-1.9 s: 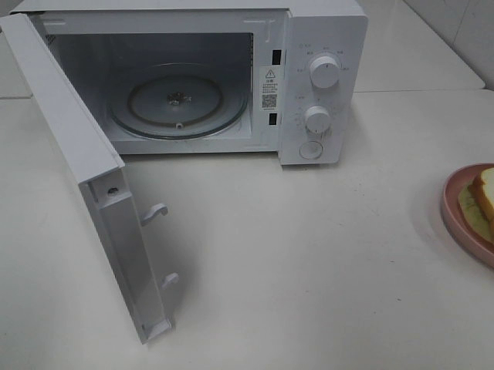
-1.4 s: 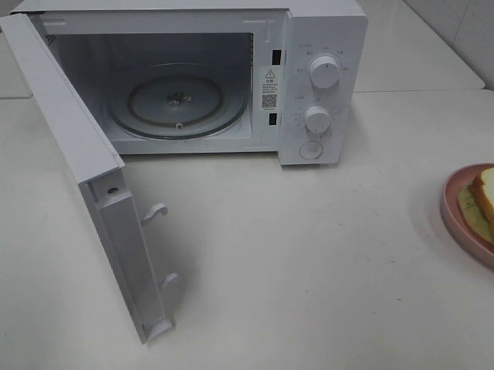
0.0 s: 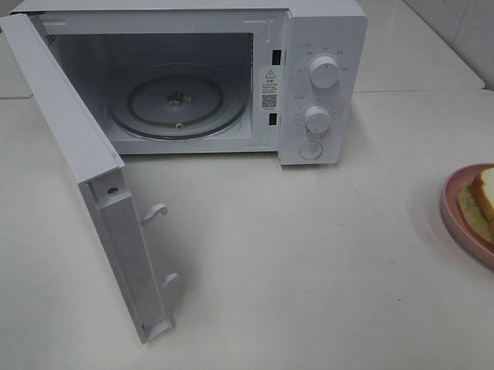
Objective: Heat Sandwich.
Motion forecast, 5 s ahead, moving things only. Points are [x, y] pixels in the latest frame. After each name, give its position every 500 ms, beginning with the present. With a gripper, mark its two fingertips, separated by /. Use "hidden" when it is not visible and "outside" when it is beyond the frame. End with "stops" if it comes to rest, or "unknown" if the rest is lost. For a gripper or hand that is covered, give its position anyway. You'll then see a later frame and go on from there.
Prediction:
white microwave door: [83, 166] [83, 166] [83, 166] [83, 166] [83, 166] [83, 166] [83, 166] [83, 166] [83, 166] [83, 166] [101, 157]

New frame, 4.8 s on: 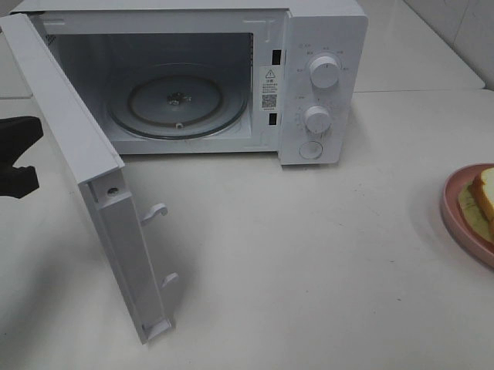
white microwave door: [83, 166] [127, 143] [145, 125] [154, 109] [156, 102] [157, 97] [157, 94] stops
left gripper: [38, 120]/[42, 133] [96, 113]/[100, 124] [138, 99]/[143, 105] [176, 86]/[182, 90] [198, 83]/[204, 89] [213, 82]/[218, 89] [226, 82]/[231, 89] [234, 88]/[238, 94] [236, 83]/[240, 89] [225, 76]/[231, 82] [246, 95]/[246, 107]

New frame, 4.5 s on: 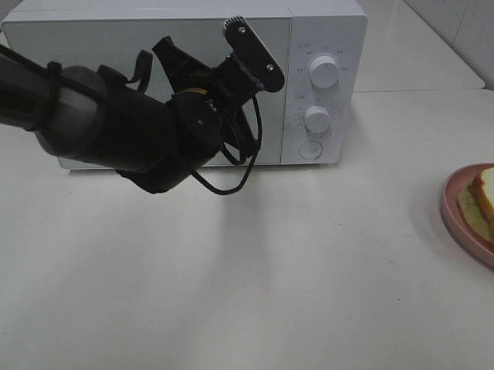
left gripper: [225, 76]/[231, 82] [246, 95]/[246, 107] [267, 115]/[261, 132] outside outside outside outside outside outside outside outside

